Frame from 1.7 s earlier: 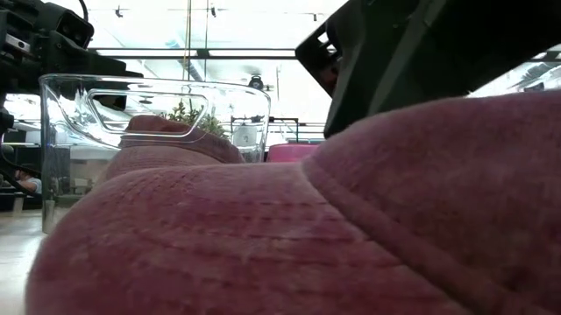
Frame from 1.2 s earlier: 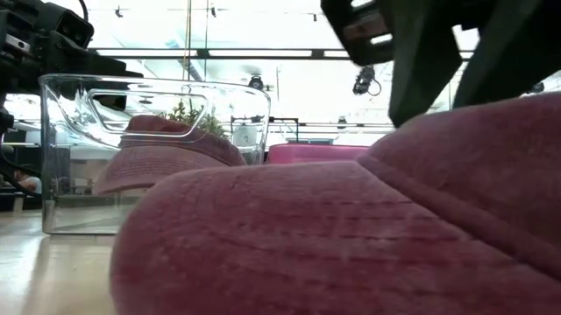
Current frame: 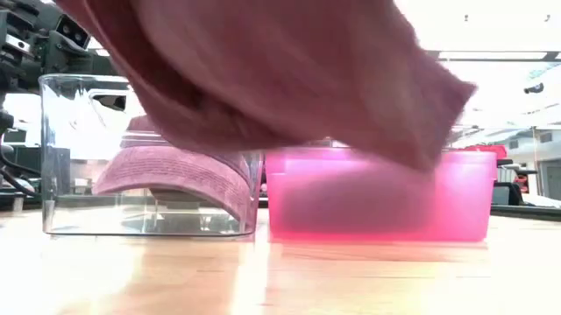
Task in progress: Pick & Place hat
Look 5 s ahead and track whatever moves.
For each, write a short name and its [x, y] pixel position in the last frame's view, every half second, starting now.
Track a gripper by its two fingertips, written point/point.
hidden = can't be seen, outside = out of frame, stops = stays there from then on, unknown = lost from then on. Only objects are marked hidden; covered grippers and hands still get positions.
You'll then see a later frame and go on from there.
maroon baseball cap: [276, 66] [216, 52] [182, 52] [188, 73] [194, 94] [198, 107] [195, 112] [189, 119] [188, 119] [188, 135] [193, 144]
clear plastic bin: [153, 156] [153, 156] [154, 155] [156, 155] [158, 154] [159, 153] [159, 153] [159, 153] [159, 153] [160, 154] [167, 154]
pink plastic bin: [380, 193] [380, 193] [382, 193] [387, 194] [391, 194] [394, 194] [394, 194] [394, 194] [394, 194] [394, 194] [401, 195]
maroon baseball cap: [175, 166] [175, 166] [176, 169] [178, 177] [180, 185] [181, 190] [181, 190] [181, 190] [181, 190] [178, 194] [184, 196]
robot's right gripper: outside outside [199, 69]/[199, 69] [224, 157]/[224, 157] [230, 135]/[230, 135] [214, 55]/[218, 58] [148, 56]/[152, 62] [163, 91]/[164, 93] [162, 46]/[162, 46] [151, 144]/[151, 144] [176, 199]/[176, 199]

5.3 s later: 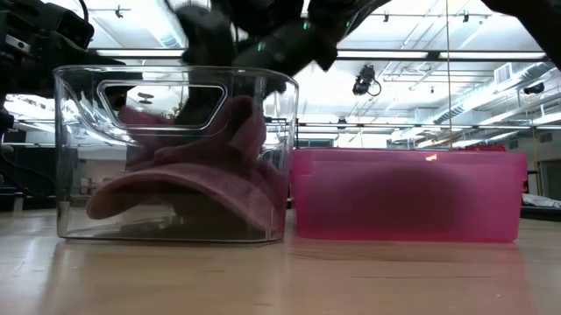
robot's left gripper: [140, 78]/[125, 70] [140, 78]/[125, 70] [140, 78]/[125, 70] [140, 79]/[125, 70] [140, 78]/[125, 70] [140, 78]/[125, 70] [140, 78]/[125, 70] [140, 78]/[125, 70] [141, 78]/[125, 70] [142, 70]/[126, 60] [136, 13]/outside
robot's right gripper: [165, 146]/[165, 146] [172, 74]/[173, 77] [219, 32]/[219, 35] [358, 0]/[357, 3] [417, 17]/[415, 20] [437, 32]/[434, 35] [447, 113]/[445, 115] [445, 96]/[442, 98] [469, 70]/[465, 72] stops

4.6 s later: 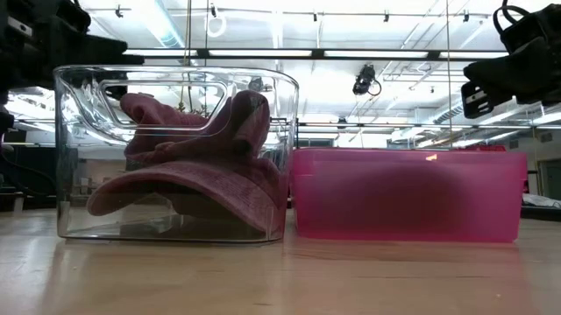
robot's left gripper: [142, 60]/[127, 49] [132, 0]/outside outside outside outside outside outside outside outside outside outside

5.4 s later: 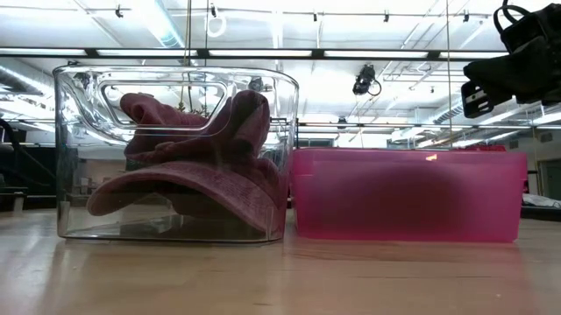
dark green baseball cap: hidden hidden [38, 68] [133, 16] [307, 64] [351, 99] [363, 130] [373, 155] stops
robot's left gripper: outside outside outside outside [325, 27]/[325, 27] [349, 73]/[349, 73] [374, 182]/[375, 182] [363, 123]/[377, 109] [370, 11]/outside [370, 10]/outside [365, 15]/outside

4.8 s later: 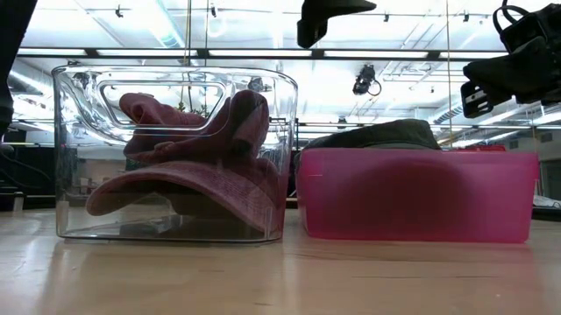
robot's left gripper: [368, 4]/outside [364, 18]/outside [363, 8]/outside [361, 24]/outside [356, 13]/outside [290, 29]/[299, 2] outside outside outside outside outside

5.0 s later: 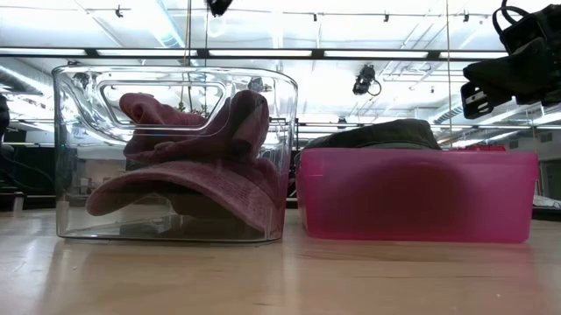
robot's left gripper: outside [189, 1]/outside [148, 5]/outside [138, 17]/outside [134, 2]/outside [144, 41]/[125, 27] [148, 83]/[132, 74] [148, 79]/[132, 70] stops

